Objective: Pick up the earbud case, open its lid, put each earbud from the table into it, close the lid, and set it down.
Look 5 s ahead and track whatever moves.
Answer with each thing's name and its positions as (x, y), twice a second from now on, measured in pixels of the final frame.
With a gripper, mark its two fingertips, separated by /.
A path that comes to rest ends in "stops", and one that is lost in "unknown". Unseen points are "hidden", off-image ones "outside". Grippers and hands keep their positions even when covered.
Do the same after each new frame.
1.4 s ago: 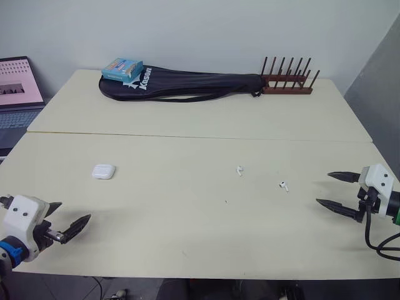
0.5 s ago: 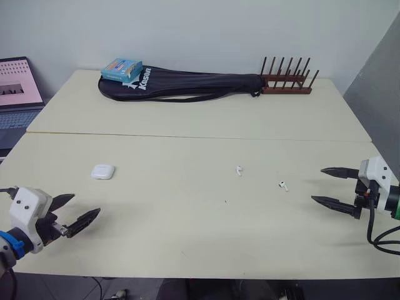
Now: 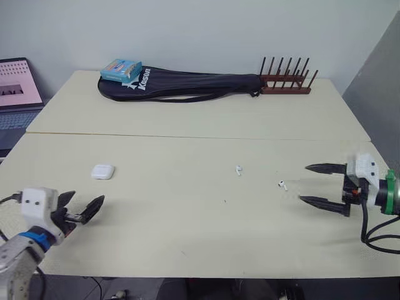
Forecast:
white earbud charging case: (103, 172) (106, 171) (109, 170) (137, 174) (182, 183) (215, 189) (229, 190) (230, 188) (235, 189) (241, 194) (240, 200)
left gripper: (76, 191)/(104, 196) (86, 182)/(113, 185) (97, 172)/(121, 175) (131, 171)/(150, 178) (179, 174)/(193, 190) (216, 176)/(223, 200) (230, 177)/(233, 205) (232, 175)/(235, 203) (225, 177)/(230, 205) (221, 181)/(227, 212) (233, 187)/(237, 211)
right gripper: (305, 167)/(299, 197) (284, 161)/(281, 193) (263, 154)/(263, 189) (251, 159)/(250, 191) (245, 173)/(240, 198) (237, 183)/(229, 201) (229, 185)/(221, 199) (230, 187)/(222, 199) (235, 187)/(229, 199) (242, 189)/(238, 203) (240, 194)/(237, 208)

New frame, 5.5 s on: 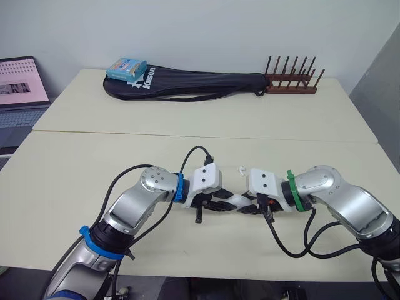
white earbud charging case: (239, 202) (235, 205) (232, 193) (234, 192) (231, 190) (215, 178) (188, 161) (182, 159) (182, 159) (182, 161) (183, 165)
white earbud: (241, 171) (241, 171) (241, 171) hidden hidden (241, 171) (241, 171) (241, 171) (241, 171) (247, 179) (264, 199)
left gripper: (234, 195)/(238, 208) (230, 198)/(234, 210) (225, 190)/(231, 200) (227, 188)/(233, 199) (224, 188)/(230, 198) (208, 180)/(215, 187) (183, 166)/(193, 169) (177, 163)/(188, 166) (177, 164)/(188, 166) (178, 165)/(188, 168) (178, 170)/(189, 173)
right gripper: (239, 196)/(236, 210) (239, 196)/(242, 221) (234, 174)/(236, 201) (232, 173)/(234, 198) (240, 168)/(242, 194) (270, 163)/(266, 186) (319, 172)/(303, 192) (321, 184)/(301, 204) (279, 170)/(259, 183) (257, 171)/(241, 180) (266, 194)/(259, 203)

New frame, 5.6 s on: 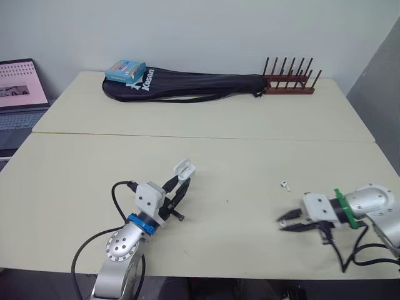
white earbud charging case: (184, 171) (185, 173) (186, 174) (190, 174) (194, 174) (196, 174) (202, 166) (209, 156) stops
white earbud: (284, 224) (302, 230) (313, 234) (314, 234) (311, 232) (307, 229) (263, 195) (209, 152) (209, 151) (208, 154) (208, 156)
left gripper: (179, 175)/(190, 178) (180, 178)/(190, 181) (181, 179)/(191, 182) (184, 179)/(195, 182) (188, 179)/(199, 182) (190, 178)/(201, 182) (196, 170)/(207, 175) (204, 161)/(214, 166) stops
right gripper: (276, 221)/(280, 229) (289, 222)/(298, 238) (304, 218)/(314, 239) (312, 214)/(318, 238) (308, 220)/(309, 240) (303, 223)/(304, 233) (260, 190)/(259, 198) (208, 148)/(203, 156) (209, 147)/(204, 154) (208, 150)/(202, 156) (244, 152)/(232, 165)

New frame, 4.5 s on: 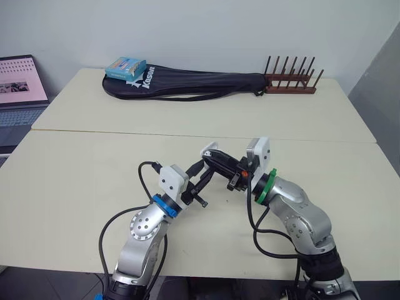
white earbud charging case: (211, 154) (210, 154) (208, 154) (202, 156) (202, 157) (204, 159) (204, 159) (202, 162) (200, 165) (198, 168) (199, 169)
white earbud: (208, 154) (208, 156) (206, 159) (201, 161) (201, 162) (202, 163) (202, 163) (200, 166) (198, 169) (196, 172) (198, 173)
white earbud: hidden hidden (284, 186) (284, 186) (284, 186) (284, 186) (288, 185) (299, 202) (311, 219) (322, 236) (323, 237)
left gripper: (206, 159)/(216, 166) (205, 158)/(215, 164) (202, 159)/(213, 162) (197, 161)/(208, 165) (196, 162)/(207, 166) (198, 163)/(209, 166) (198, 164)/(209, 167) (196, 167)/(207, 170) (194, 170)/(205, 173) (192, 173)/(203, 176) (193, 174)/(205, 177)
right gripper: (208, 150)/(202, 156) (244, 152)/(232, 165) (284, 161)/(266, 178) (333, 192)/(313, 211) (308, 175)/(288, 191) (291, 176)/(270, 186) (288, 181)/(283, 184) (295, 197)/(294, 204) (303, 213)/(305, 223) (311, 229)/(317, 242) (313, 224)/(319, 243)

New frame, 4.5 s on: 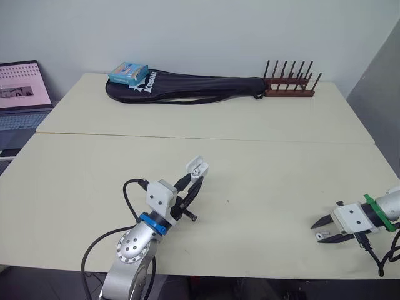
white earbud charging case: (198, 168) (199, 169) (201, 171) (201, 171) (201, 170) (202, 169) (206, 162) (208, 159) (209, 160) (209, 161) (211, 163)
white earbud: (196, 172) (198, 173) (199, 174) (199, 174) (199, 174) (200, 173) (205, 166) (207, 163) (207, 164) (208, 166) (210, 167)
white earbud: (322, 236) (323, 237) (324, 238) (325, 239) hidden hidden (219, 156) (215, 154) (213, 155) (214, 157) (216, 157)
left gripper: (192, 173)/(203, 176) (193, 174)/(205, 177) (195, 175)/(206, 178) (195, 175)/(206, 178) (195, 175)/(206, 178) (196, 173)/(207, 177) (201, 166)/(211, 170) (203, 164)/(214, 167) (204, 164)/(214, 169) (204, 166)/(215, 170) (206, 167)/(216, 172)
right gripper: (311, 229)/(317, 242) (313, 224)/(319, 243) (316, 219)/(322, 244) (318, 222)/(323, 246) (319, 230)/(321, 244) (304, 222)/(303, 230) (243, 172)/(241, 180) (214, 148)/(211, 157) (212, 149)/(208, 158) (213, 151)/(209, 160) (215, 152)/(211, 160)

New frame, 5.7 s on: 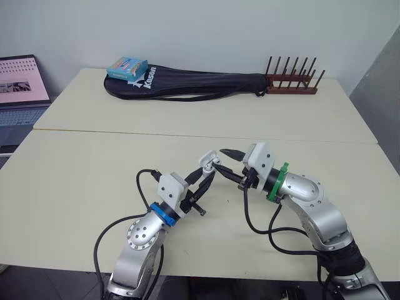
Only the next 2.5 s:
white earbud charging case: (210, 163) (222, 164) (249, 184) (250, 187) (243, 188) (239, 188)
white earbud: (208, 167) (219, 168) (245, 186) hidden hidden hidden
white earbud: (216, 161) (227, 163) (256, 185) hidden hidden hidden
left gripper: (204, 167)/(215, 171) (215, 167)/(226, 174) (241, 184)/(249, 195) (242, 183)/(250, 193) (238, 187)/(245, 193) (236, 190)/(242, 193)
right gripper: (219, 150)/(212, 163) (258, 147)/(249, 166) (256, 163)/(255, 168) (256, 185)/(255, 188) (263, 189)/(262, 191) (268, 189)/(267, 191)

